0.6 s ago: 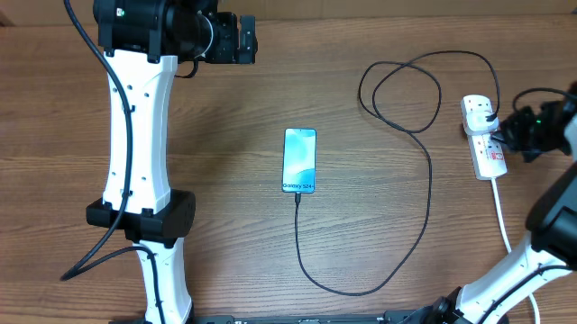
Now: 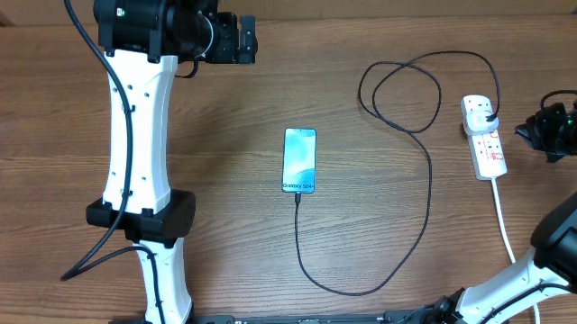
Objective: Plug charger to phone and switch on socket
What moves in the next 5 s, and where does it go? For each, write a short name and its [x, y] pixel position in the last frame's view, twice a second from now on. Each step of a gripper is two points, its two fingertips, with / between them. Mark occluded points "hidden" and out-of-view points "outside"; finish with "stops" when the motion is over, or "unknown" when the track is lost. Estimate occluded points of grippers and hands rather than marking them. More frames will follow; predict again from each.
robot's left gripper: [205, 49]/[255, 47] [205, 49]/[255, 47] [205, 49]/[255, 47] [205, 49]/[255, 47] [205, 49]/[255, 47] [205, 49]/[255, 47] [205, 49]/[255, 47] [204, 49]/[255, 47] [205, 49]/[255, 47] [205, 49]/[255, 47] [196, 93]/[246, 92]
robot's right gripper: [519, 129]/[519, 129] [558, 97]/[560, 100] [456, 132]/[493, 143] [449, 151]/[489, 165] [435, 130]/[487, 126] [419, 165]/[468, 158] [406, 189]/[451, 182] stops

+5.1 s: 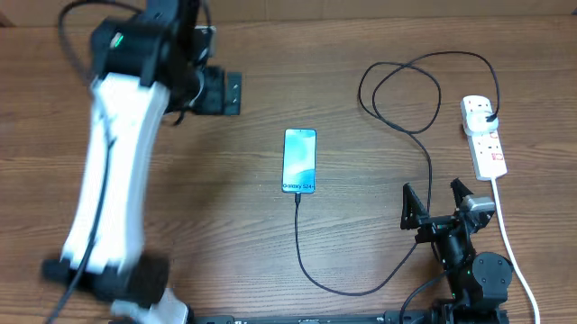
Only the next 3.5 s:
robot's left gripper: [182, 106]/[235, 105] [135, 138]/[189, 133] [141, 175]/[191, 171] [148, 192]/[196, 190] stops

